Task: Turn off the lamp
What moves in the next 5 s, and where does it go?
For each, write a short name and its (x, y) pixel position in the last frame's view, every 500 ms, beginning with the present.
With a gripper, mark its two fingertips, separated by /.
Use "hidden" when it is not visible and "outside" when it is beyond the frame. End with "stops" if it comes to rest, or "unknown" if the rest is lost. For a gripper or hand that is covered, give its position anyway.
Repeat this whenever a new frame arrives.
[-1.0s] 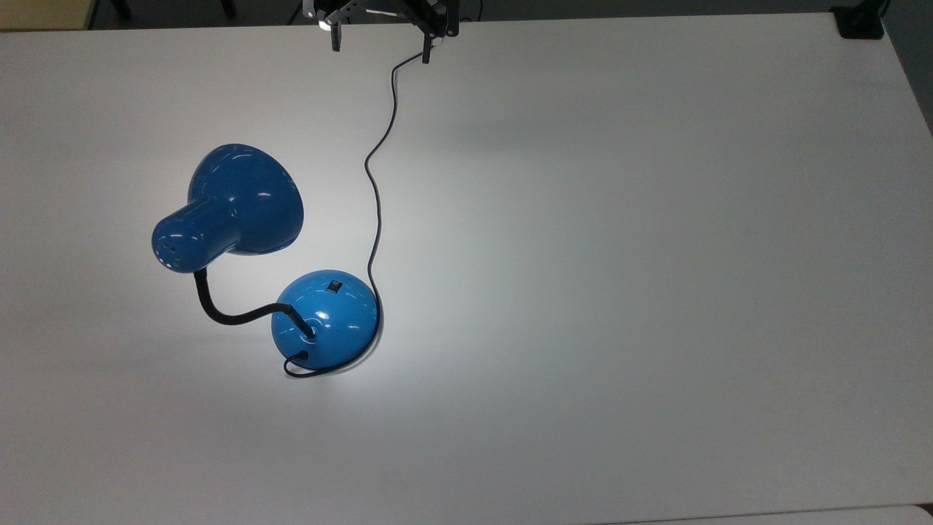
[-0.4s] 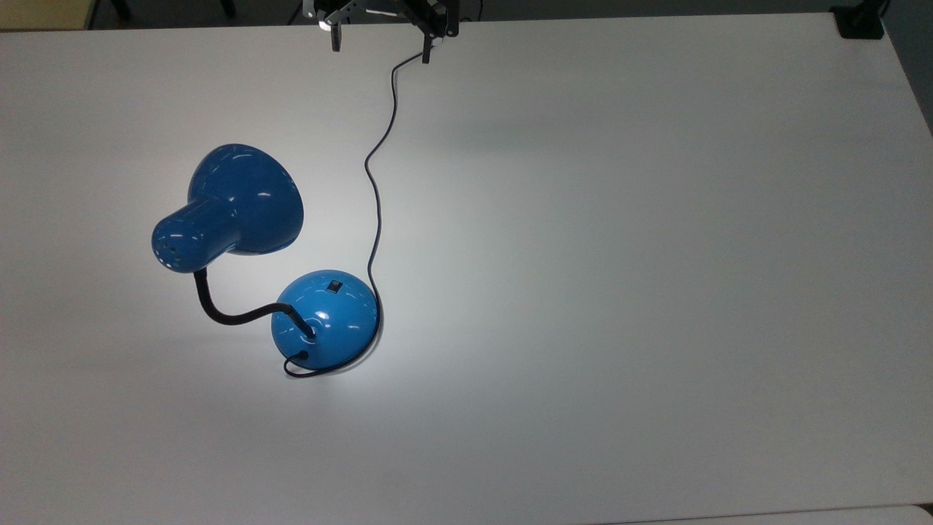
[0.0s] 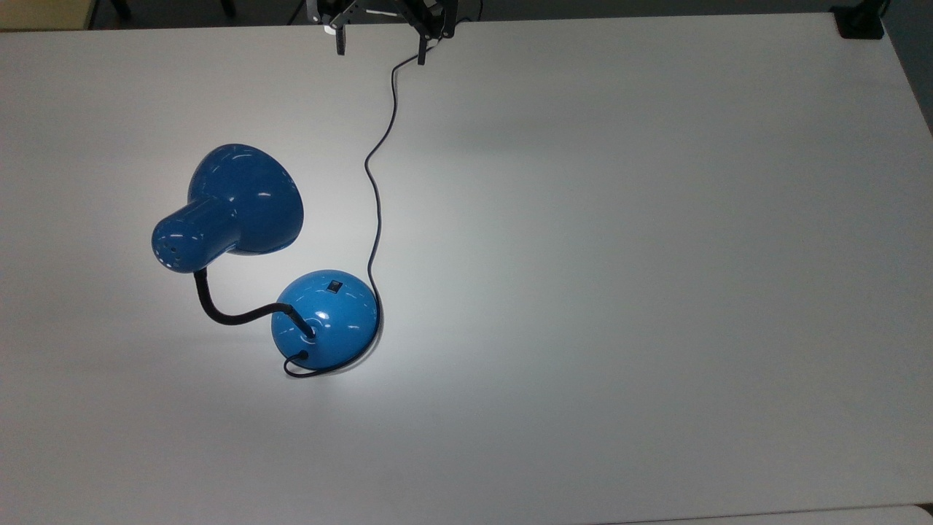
gripper: (346, 48)/(417, 59) (380, 60)/(384, 61) (382, 65)/(382, 65) (352, 130)/(352, 130) (353, 211)/(354, 211) (352, 258)/(352, 258) (338, 276)/(339, 276) (338, 282)/(339, 282) (339, 284)/(339, 285) (348, 264)/(348, 264) (390, 192)/(399, 194)

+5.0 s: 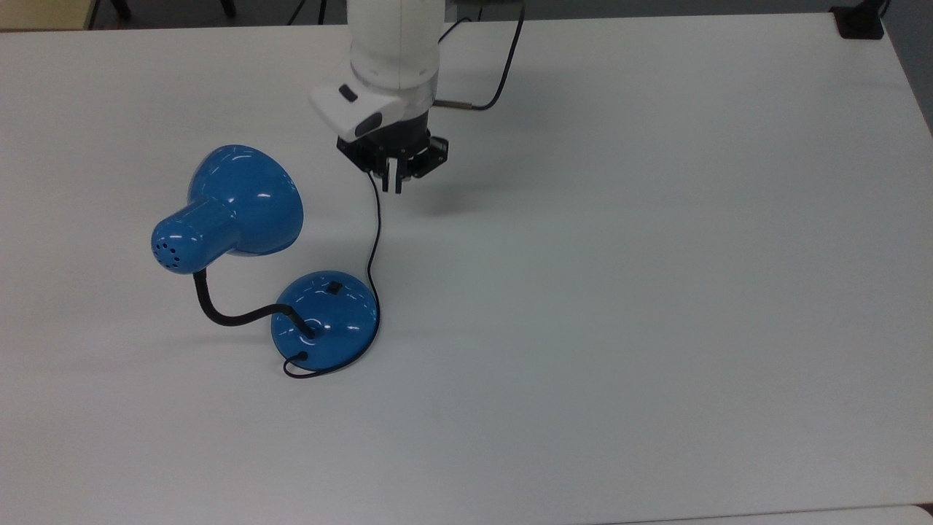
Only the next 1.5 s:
gripper: (390, 192)/(399, 193) (377, 129)/(412, 135) (338, 76)/(415, 90) (320, 49)/(399, 65)

